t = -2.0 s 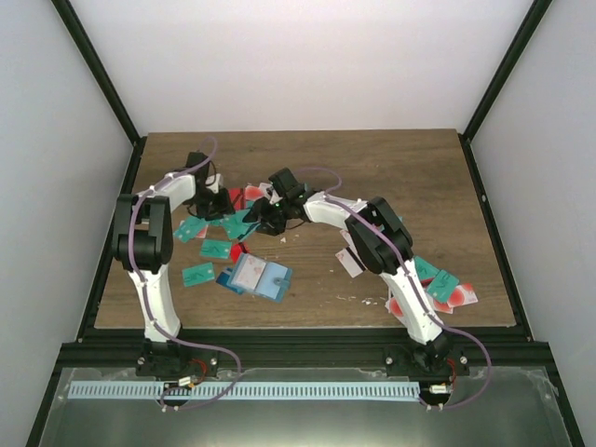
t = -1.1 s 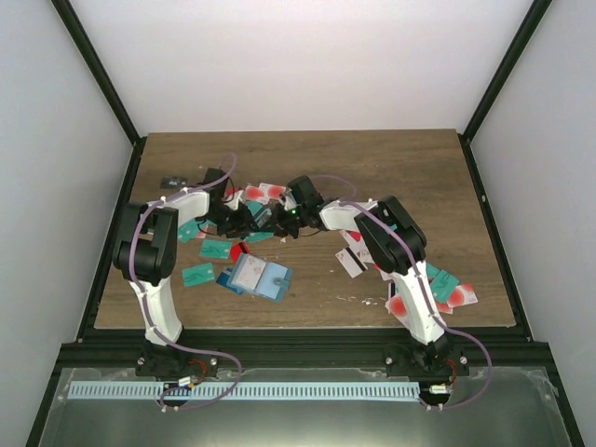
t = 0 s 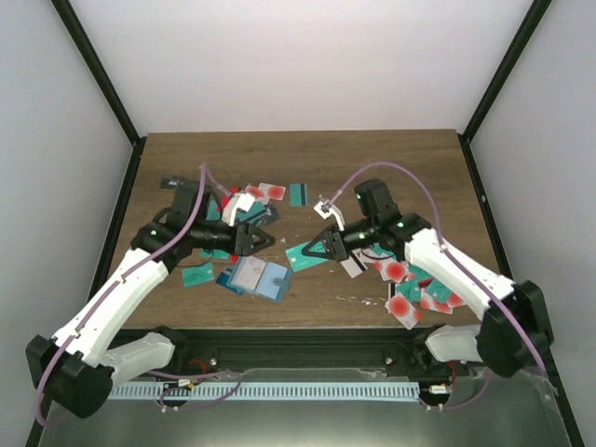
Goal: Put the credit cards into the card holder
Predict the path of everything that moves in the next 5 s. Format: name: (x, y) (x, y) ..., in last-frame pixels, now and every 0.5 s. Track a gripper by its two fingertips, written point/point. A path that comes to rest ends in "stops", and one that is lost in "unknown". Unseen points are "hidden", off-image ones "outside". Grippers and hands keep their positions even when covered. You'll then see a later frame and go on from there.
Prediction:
teal credit card: (306, 255) (306, 276) (304, 282) (274, 263) (254, 261) (250, 269) stops
robot's left gripper: (267, 239)/(275, 241) (289, 266)/(294, 271) (297, 278)/(297, 279) (273, 260)/(273, 260) (245, 263)/(246, 263) (247, 269)/(248, 269) (255, 281)/(256, 280) (255, 271)/(256, 271) (247, 274)/(248, 274) (252, 268)/(253, 268) (254, 273)/(255, 272)
robot's right gripper: (303, 252)/(303, 252) (303, 277)/(303, 276) (301, 278)/(301, 277) (299, 276)/(303, 271) (301, 288)/(310, 287) (299, 290)/(308, 291) (300, 290)/(309, 291) (300, 293)/(308, 294) (278, 320)/(288, 318) (278, 300)/(287, 298) (286, 299)/(294, 297)

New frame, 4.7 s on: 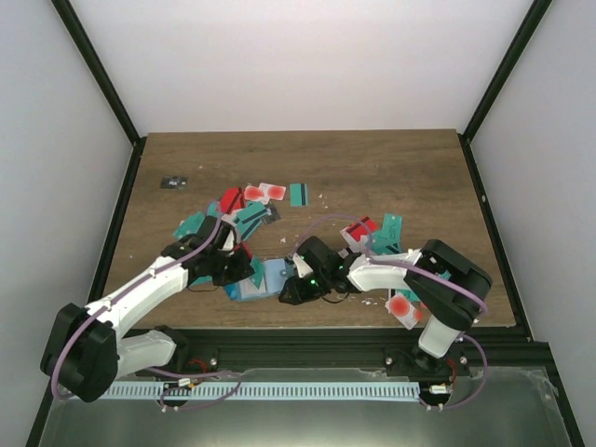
teal credit card: (253, 271) (254, 272) (255, 273) (258, 274) (261, 275) (263, 277) (265, 276) (268, 274) stops
robot's left gripper: (253, 272)/(253, 272) (255, 271)/(255, 271) (254, 273)/(254, 273) (256, 276)/(256, 276) (259, 277)/(259, 277) (260, 279)/(260, 279) (259, 277)/(260, 277) (261, 276)/(261, 276) (264, 282)/(267, 280) (252, 283)/(267, 276) (259, 278)/(266, 277)
robot's right gripper: (280, 300)/(289, 298) (292, 292)/(300, 291) (294, 287)/(302, 287) (292, 285)/(299, 285) (290, 275)/(297, 276) (286, 272)/(292, 273) stops

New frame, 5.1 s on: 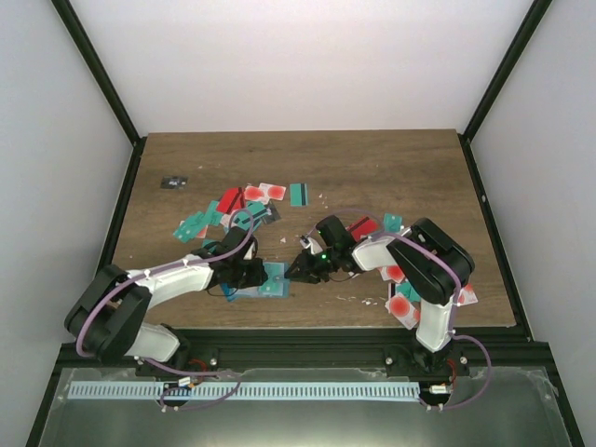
blue card holder: (260, 279) (264, 281) (267, 283) (270, 284) stops
robot's left gripper: (261, 278)/(267, 277) (269, 279)/(274, 278) (271, 280)/(283, 278) (262, 274)/(282, 271) (242, 285)/(261, 280) (237, 288)/(256, 282) (235, 287)/(253, 281) (233, 298)/(250, 291) (242, 297)/(257, 289) (248, 291)/(262, 283) (240, 290)/(256, 282)
robot's right gripper: (286, 276)/(291, 278) (286, 275)/(291, 278) (288, 270)/(296, 272) (288, 261)/(305, 258) (277, 275)/(298, 260) (286, 277)/(304, 260) (286, 264)/(295, 255) (294, 258)/(296, 257) (302, 265)/(302, 264) stops

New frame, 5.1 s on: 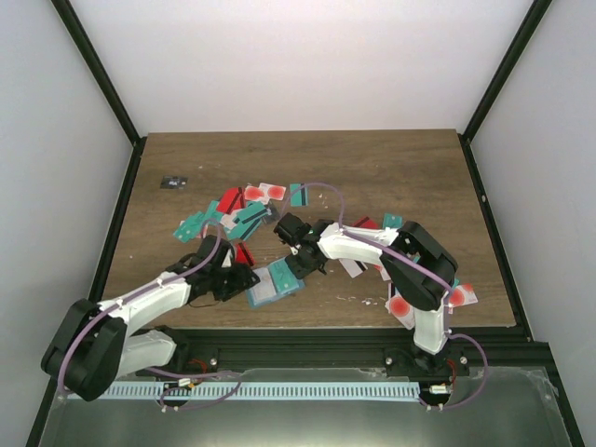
robot's left gripper: (244, 288)/(259, 280) (248, 281)/(263, 273) (259, 272)/(272, 264) (271, 267)/(284, 261) (278, 273)/(287, 269) (268, 278)/(275, 276) (271, 278)/(277, 276) (270, 278)/(278, 276) (271, 278)/(278, 277) stops
robot's right gripper: (302, 267)/(302, 267) (302, 268)/(303, 267) (301, 269)/(302, 268) (300, 270)/(301, 270) (297, 272)/(298, 272) (294, 272)/(295, 271) (287, 272)/(289, 272) (285, 265)/(293, 265) (295, 281)/(299, 281) (292, 286)/(292, 286) (289, 288)/(289, 288)

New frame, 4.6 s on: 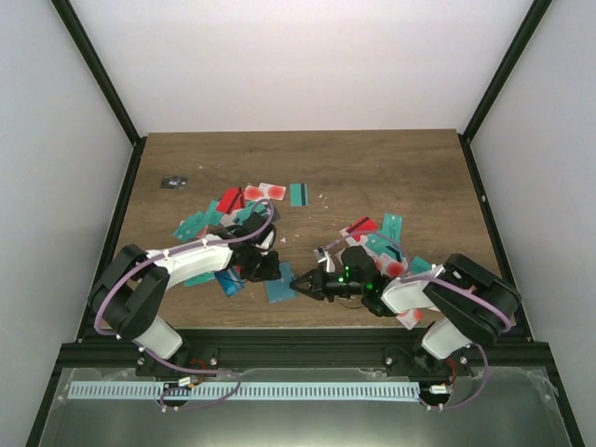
robot's left gripper: (273, 277)/(280, 276) (275, 277)/(282, 276) (275, 275)/(285, 274) (276, 267)/(288, 265) (282, 273)/(292, 270) (287, 274)/(293, 272) (288, 274)/(289, 274) (282, 275)/(283, 275) stops

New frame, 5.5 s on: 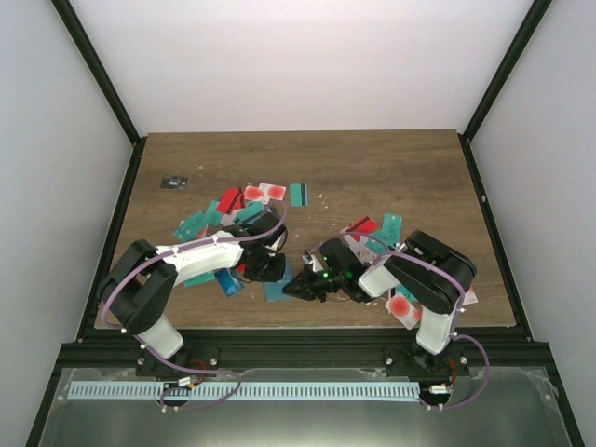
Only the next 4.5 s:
robot's left gripper: (277, 278)/(278, 278) (276, 278)/(278, 278) (268, 274)/(272, 275) (258, 268)/(272, 268) (248, 221)/(283, 222) (222, 186)/(262, 189) (168, 204)/(205, 200) (160, 221)/(194, 215) (161, 211)/(194, 205) (165, 206)/(199, 203)
robot's right gripper: (284, 292)/(284, 292) (284, 291)/(284, 291) (282, 277)/(284, 278) (285, 270)/(298, 273) (288, 231)/(317, 232) (316, 208)/(352, 207) (355, 216)/(392, 212) (393, 220)/(430, 222) (394, 208)/(428, 209) (388, 208)/(422, 206)

